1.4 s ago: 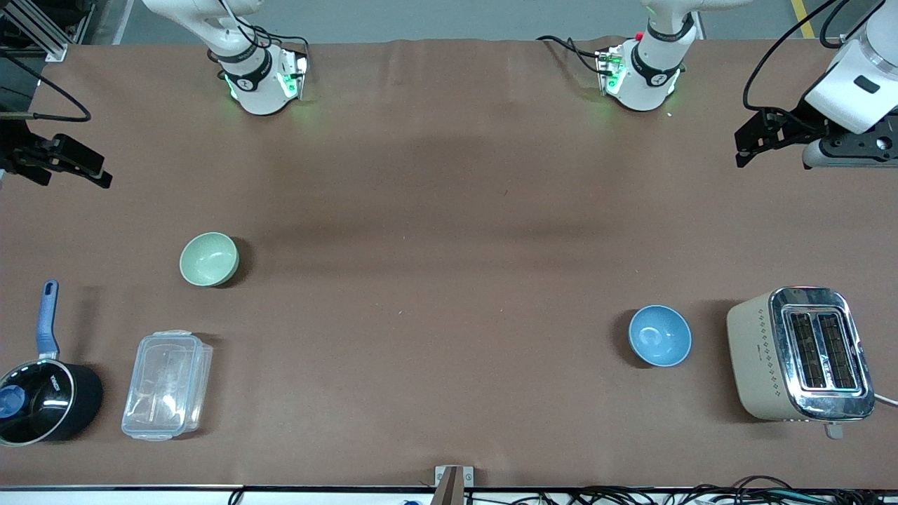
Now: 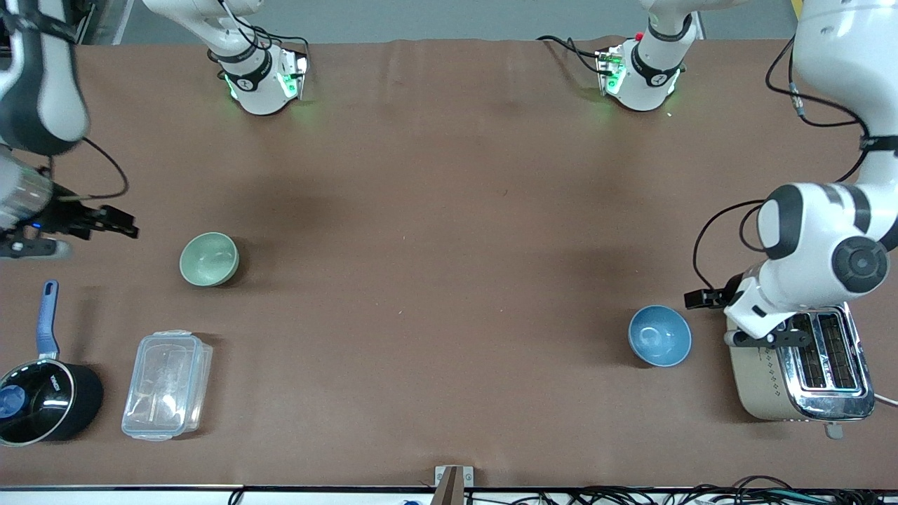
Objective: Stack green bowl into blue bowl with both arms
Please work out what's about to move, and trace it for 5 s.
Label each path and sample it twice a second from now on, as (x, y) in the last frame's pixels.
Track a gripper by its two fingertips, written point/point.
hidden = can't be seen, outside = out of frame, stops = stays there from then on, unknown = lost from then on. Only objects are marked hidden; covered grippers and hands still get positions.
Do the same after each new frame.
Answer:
green bowl: (209, 260) (209, 260) (209, 260) (211, 260) (207, 250) (199, 233) (278, 233) (381, 239) (403, 243) (415, 247) (427, 251)
blue bowl: (659, 335) (659, 335) (654, 335) (576, 315) (497, 288) (437, 258) (429, 254) stops
robot's left gripper: (689, 306)/(731, 305) (669, 326)/(697, 324) (675, 332)/(679, 332) (624, 325)/(626, 325) (487, 261)/(489, 260) (451, 247)/(453, 246) (456, 278)/(475, 272) (588, 313)/(631, 299) (705, 297)/(758, 288) (761, 234)/(824, 235) (758, 174)/(820, 175)
robot's right gripper: (93, 236)/(137, 235) (155, 253)/(192, 252) (171, 254)/(200, 254) (183, 253)/(204, 254) (197, 254)/(201, 254) (179, 235)/(181, 235) (246, 228)/(248, 229) (358, 234)/(360, 235) (407, 236)/(409, 236) stops

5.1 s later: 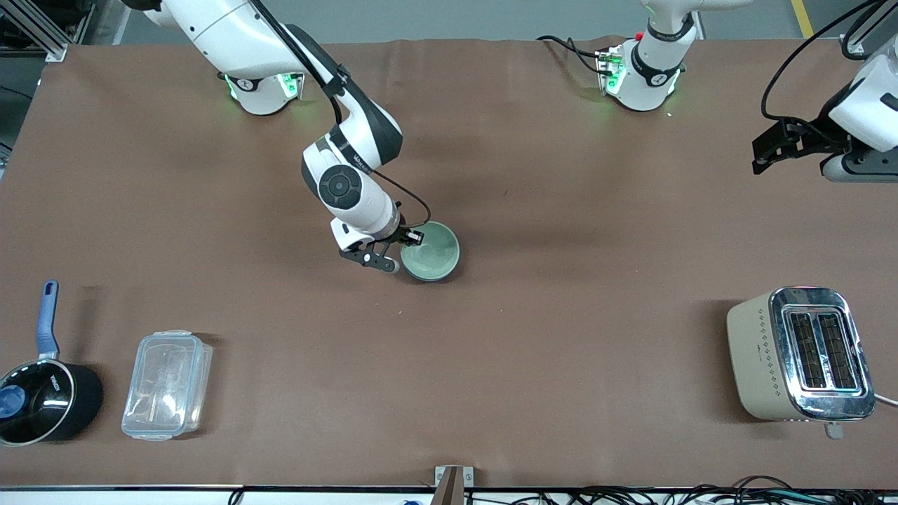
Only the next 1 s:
robot's right gripper: (404, 240)/(409, 241) (383, 239)/(413, 248) (236, 229)/(283, 240)

